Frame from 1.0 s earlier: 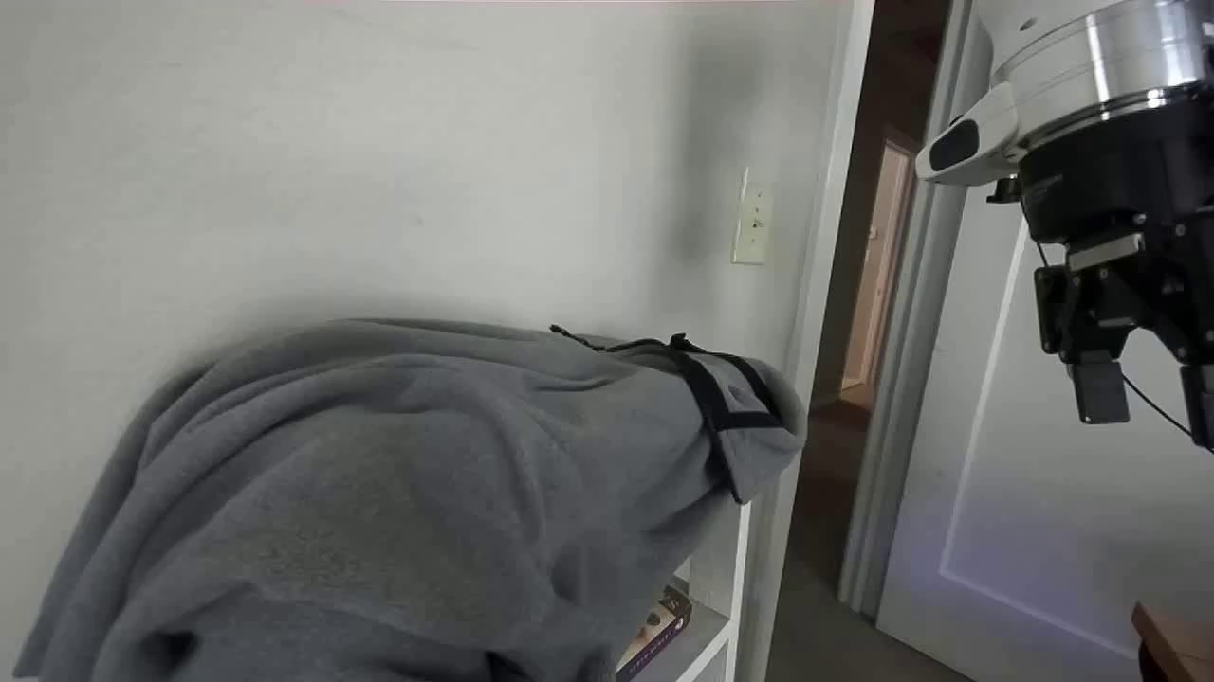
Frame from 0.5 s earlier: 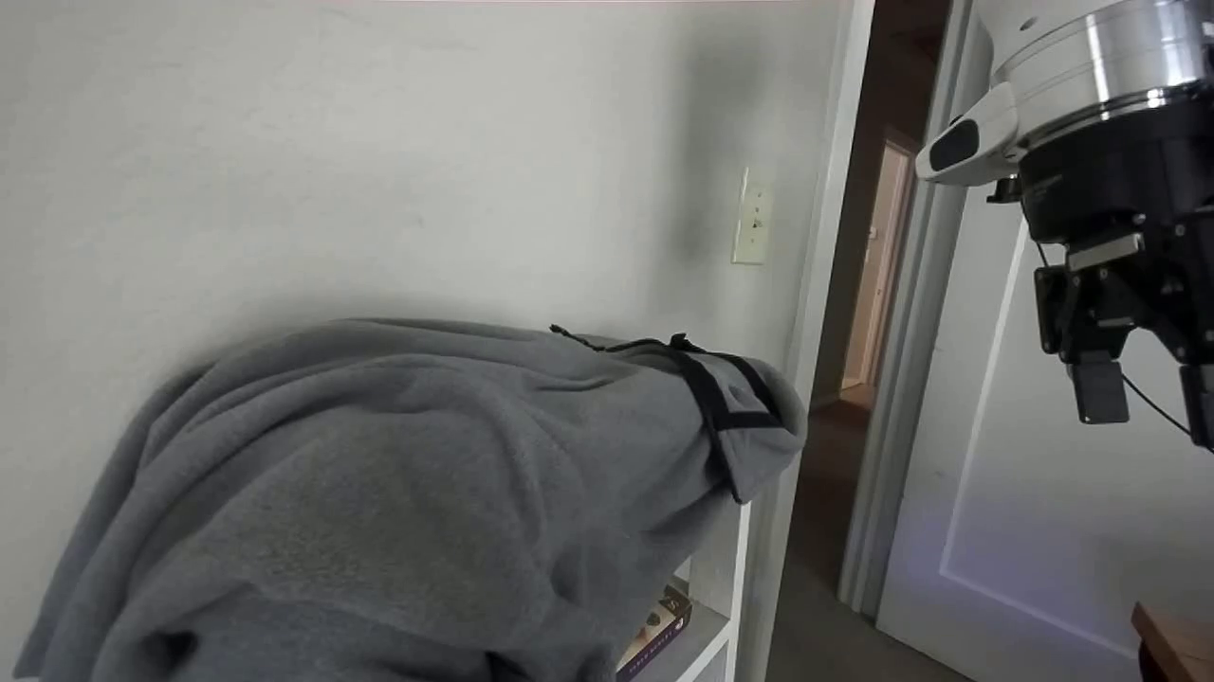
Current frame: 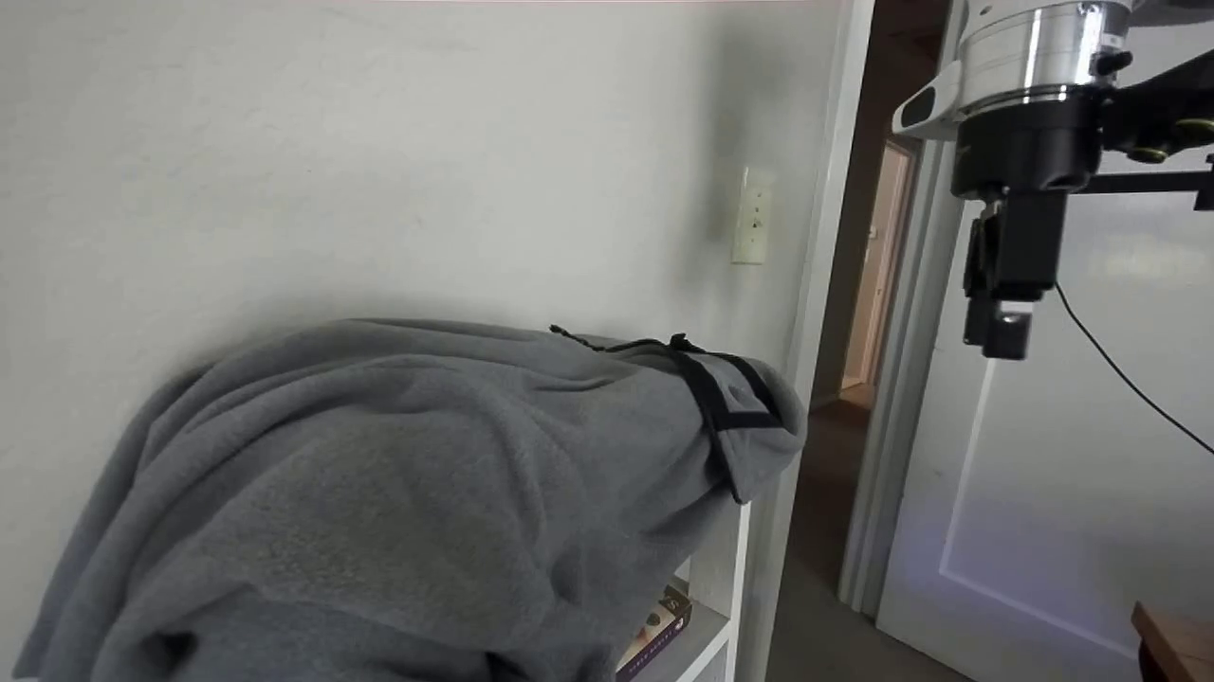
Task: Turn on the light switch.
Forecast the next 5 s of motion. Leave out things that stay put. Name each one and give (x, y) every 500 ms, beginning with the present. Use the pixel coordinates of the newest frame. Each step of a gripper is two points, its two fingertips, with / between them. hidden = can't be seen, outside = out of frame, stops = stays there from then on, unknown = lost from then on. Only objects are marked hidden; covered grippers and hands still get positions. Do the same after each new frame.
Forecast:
gripper: (980, 345)/(1000, 358) (891, 279)/(878, 285) (860, 238)/(837, 238) (843, 227)/(815, 226) (821, 224)/(789, 221) (798, 233)/(773, 231) (782, 231)/(764, 229) (775, 231)/(758, 230) (765, 233)/(761, 233) (766, 229)/(763, 229) (768, 218)/(765, 217)

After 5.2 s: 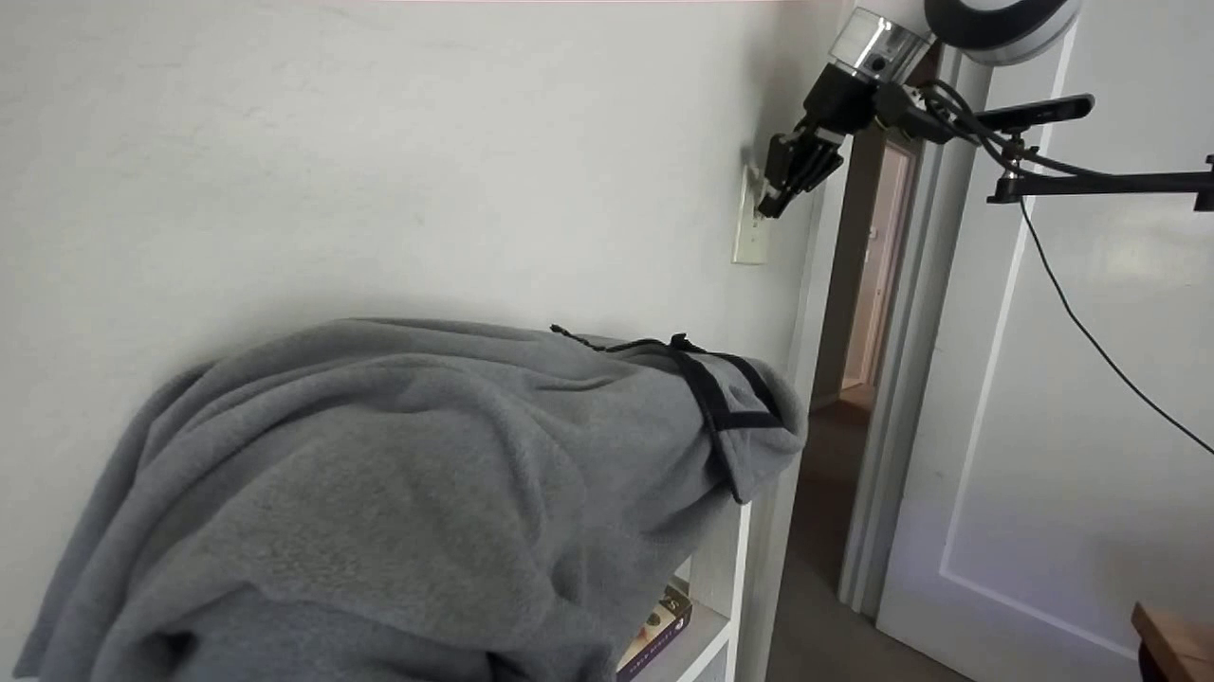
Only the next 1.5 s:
gripper: (771, 214)/(765, 214) (860, 180)/(835, 176) (962, 164)/(932, 150) (989, 164)/(963, 148)

